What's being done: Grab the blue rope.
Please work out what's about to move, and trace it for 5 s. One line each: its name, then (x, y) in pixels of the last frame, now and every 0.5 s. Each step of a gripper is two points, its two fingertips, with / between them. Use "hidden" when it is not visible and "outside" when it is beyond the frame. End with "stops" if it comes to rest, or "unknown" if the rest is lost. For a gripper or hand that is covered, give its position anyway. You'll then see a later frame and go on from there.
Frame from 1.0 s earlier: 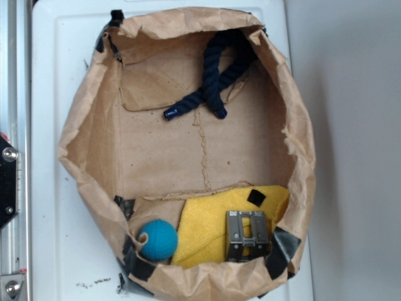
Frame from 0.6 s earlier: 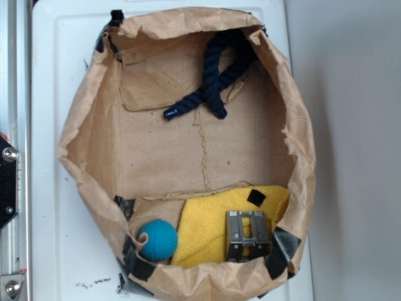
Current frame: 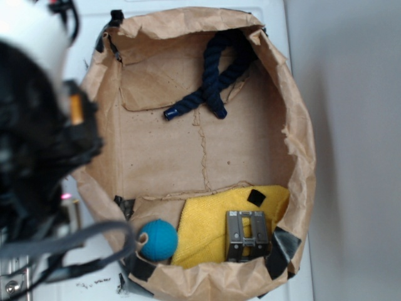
black robot gripper: (68, 222)/(58, 130) (159, 199)/(151, 113) (138, 201)/(128, 119) (110, 209)/(100, 129) (104, 212)/(93, 133) (129, 206)/(119, 128) (154, 201)/(144, 122) (177, 189)/(168, 115) (204, 176)/(196, 107) (198, 172)/(190, 102) (181, 165)/(173, 93)

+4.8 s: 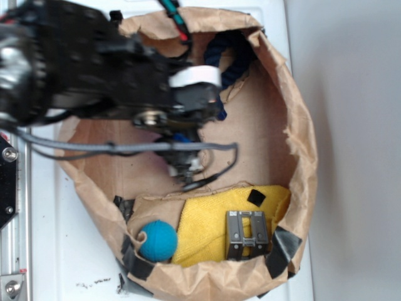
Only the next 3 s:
dark blue rope: (216, 77) (216, 77) (216, 77) (218, 79) (221, 83) (204, 93) (194, 99)
black robot gripper: (188, 170)/(180, 98) (179, 158)/(171, 87) (203, 148)/(193, 81) (215, 136)/(206, 85) (217, 123)/(212, 95) (198, 130)/(192, 103) (186, 135)/(180, 108)

